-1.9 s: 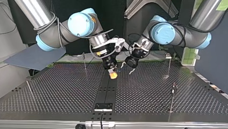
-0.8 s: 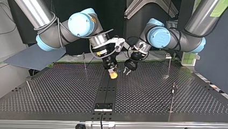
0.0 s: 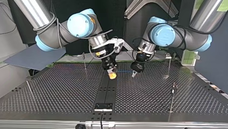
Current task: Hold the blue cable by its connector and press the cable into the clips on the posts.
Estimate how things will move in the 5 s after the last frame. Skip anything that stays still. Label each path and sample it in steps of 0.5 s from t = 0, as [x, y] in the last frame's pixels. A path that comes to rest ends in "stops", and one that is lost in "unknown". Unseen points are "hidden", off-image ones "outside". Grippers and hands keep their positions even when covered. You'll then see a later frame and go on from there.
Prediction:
blue cable: [143, 61] [145, 63] [146, 64] [149, 62] [152, 62] [155, 63] [158, 64] [159, 66] [159, 66] stops
robot's left gripper: [134, 76] [145, 75] [150, 73] [159, 67] [163, 69] [171, 73] [182, 78] [183, 81] [185, 83] [186, 84] [185, 87]
robot's right gripper: [114, 73] [115, 72] [115, 72] [121, 69] [125, 67] [126, 70] [127, 70] [128, 70] [127, 70] [127, 70] [129, 69]

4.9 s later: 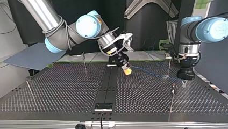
blue cable: [160, 68] [160, 69] [159, 70] [159, 72] [157, 74] [157, 76] [157, 77] [156, 80] [156, 81] [156, 79] [155, 78]
robot's left gripper: [185, 86] [187, 91] [187, 92] [184, 95] [183, 98] [185, 99] [187, 102] [187, 103] [188, 99] [184, 92] [177, 79]
robot's right gripper: [129, 69] [129, 71] [124, 75] [120, 77] [113, 81] [111, 84] [113, 87] [113, 95] [113, 97] [114, 96] [115, 96]

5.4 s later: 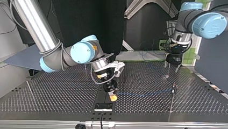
robot's left gripper: [172, 68] [176, 73] [178, 74] [182, 73] [181, 79] [181, 80] [178, 80] [177, 79] [177, 79] [177, 78] [171, 77]

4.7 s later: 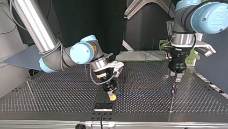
robot's left gripper: [176, 78] [167, 77] [158, 85] [156, 90] [156, 93] [158, 98] [157, 97] [159, 96] [158, 96] [155, 95] [151, 90]
robot's right gripper: [114, 95] [114, 95] [114, 94] [114, 94] [114, 94] [114, 94] [114, 94] [114, 94] [114, 94] [114, 92] [115, 85]

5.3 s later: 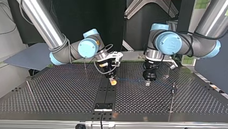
blue cable: [153, 74] [153, 72] [152, 71] [150, 69] [149, 68] [148, 67] [147, 66] [145, 65] [143, 64] [142, 64] [140, 64]
robot's left gripper: [148, 85] [140, 75] [137, 71] [132, 63] [127, 60] [121, 55] [118, 52] [114, 49] [108, 47] [103, 48] [98, 47]
robot's right gripper: [115, 80] [114, 70] [111, 66] [106, 62] [103, 57] [100, 48] [94, 43] [89, 44] [82, 44] [76, 44] [74, 44]

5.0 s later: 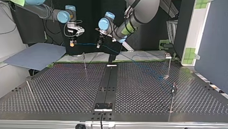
robot's left gripper: [98, 47] [99, 48] [99, 48] [97, 47] [93, 51] [92, 52] [93, 54] [93, 58] [93, 60] [93, 60] [95, 57]
robot's right gripper: [74, 44] [74, 45] [69, 50] [64, 50] [65, 51] [66, 50] [66, 50] [66, 50] [66, 52] stops

